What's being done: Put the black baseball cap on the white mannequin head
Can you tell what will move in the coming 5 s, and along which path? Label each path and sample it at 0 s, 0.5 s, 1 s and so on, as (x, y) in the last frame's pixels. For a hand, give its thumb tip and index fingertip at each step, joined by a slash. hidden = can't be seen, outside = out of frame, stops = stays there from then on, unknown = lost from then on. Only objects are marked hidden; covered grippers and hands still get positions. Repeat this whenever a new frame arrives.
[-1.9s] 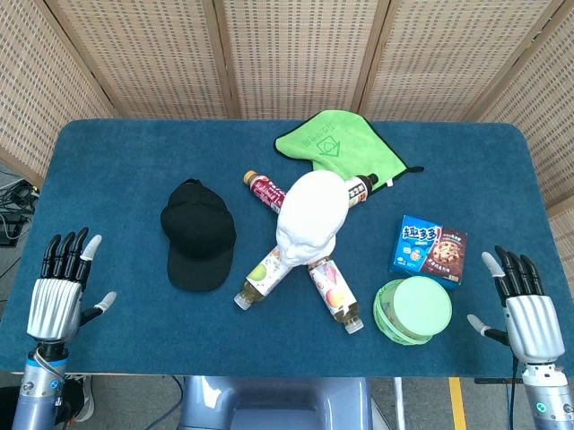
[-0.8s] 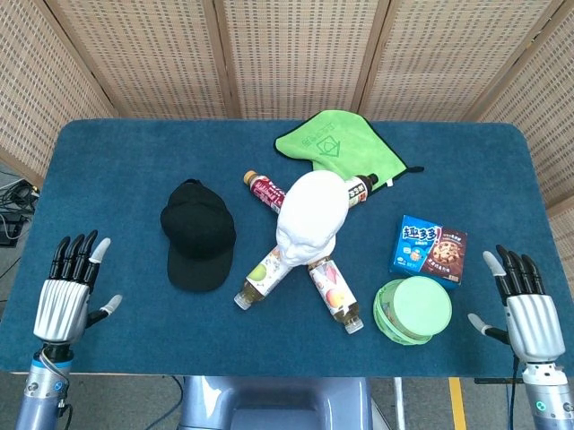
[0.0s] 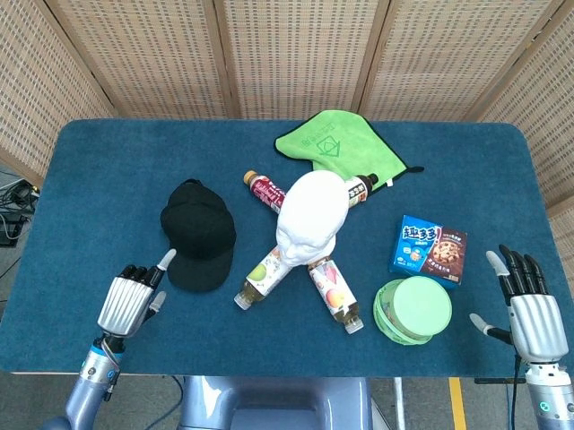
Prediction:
black baseball cap: (198, 235) (198, 235) (198, 235) (198, 235) (198, 235) (199, 234) (198, 230) (194, 224) (184, 209) (173, 195) (188, 170)
left robot hand: (164, 293)/(174, 251) (184, 289)/(196, 254) (184, 295)/(196, 256) (185, 290)/(199, 252) (189, 288)/(205, 249) (193, 280)/(206, 247) (194, 272)/(205, 249) (192, 262)/(200, 246) (179, 245)/(185, 230) (168, 234)/(173, 219) (179, 214)/(185, 197)

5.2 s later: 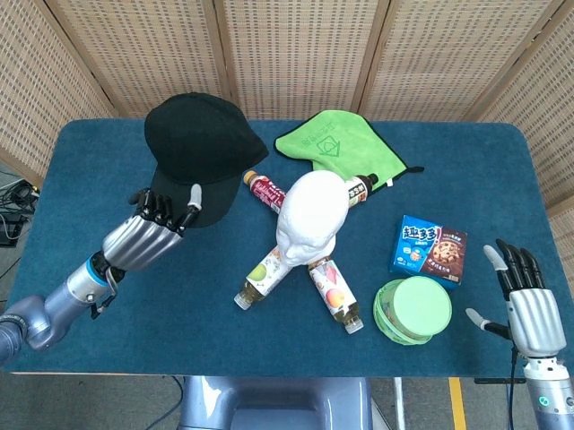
black baseball cap: (201, 157) (278, 160) (321, 191) (318, 200) (316, 206) (311, 205) (309, 208) (306, 209) (303, 210) (305, 212) (307, 213)
left robot hand: (190, 202)/(196, 186) (264, 206)/(272, 190) (308, 233)/(318, 219) (308, 238)/(318, 225) (304, 242)/(314, 231) (295, 239)/(304, 228) (287, 236)/(304, 225) (283, 236)/(320, 226) (279, 236)/(322, 231) (279, 239)/(326, 236) (277, 243)/(327, 242)
right robot hand: (467, 310)/(485, 246) (471, 309)/(492, 245) (476, 308)/(500, 244) stops

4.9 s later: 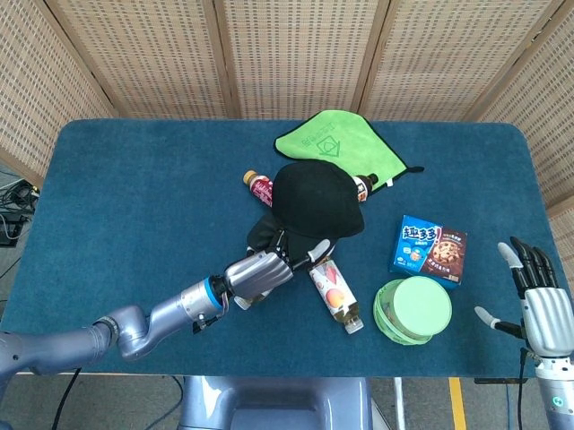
black baseball cap: (308, 213) (306, 215) (303, 218) (301, 221) (301, 222) (302, 224) stops
left robot hand: (278, 243)/(327, 241) (271, 245)/(327, 246) (254, 249)/(326, 253) (244, 249)/(322, 256) (242, 249)/(319, 259) (242, 253)/(315, 267) (241, 251)/(308, 266) (238, 259)/(302, 277) (238, 262)/(300, 280) (238, 266)/(300, 282) (229, 275)/(291, 290)

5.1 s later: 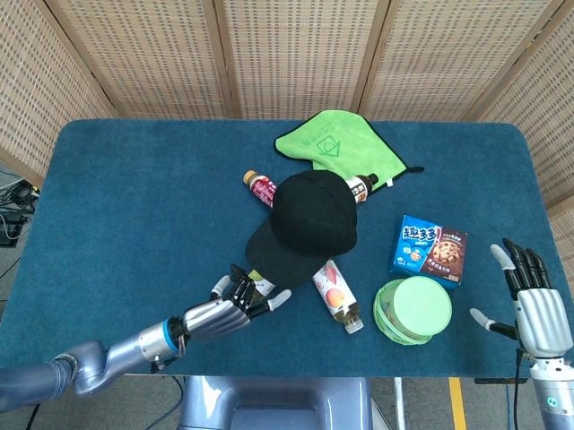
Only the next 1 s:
left robot hand: (228, 277)/(290, 292) (184, 288)/(206, 266) (152, 311)/(149, 267)
right robot hand: (471, 310)/(492, 245) (466, 312)/(483, 248) (457, 314)/(468, 252)

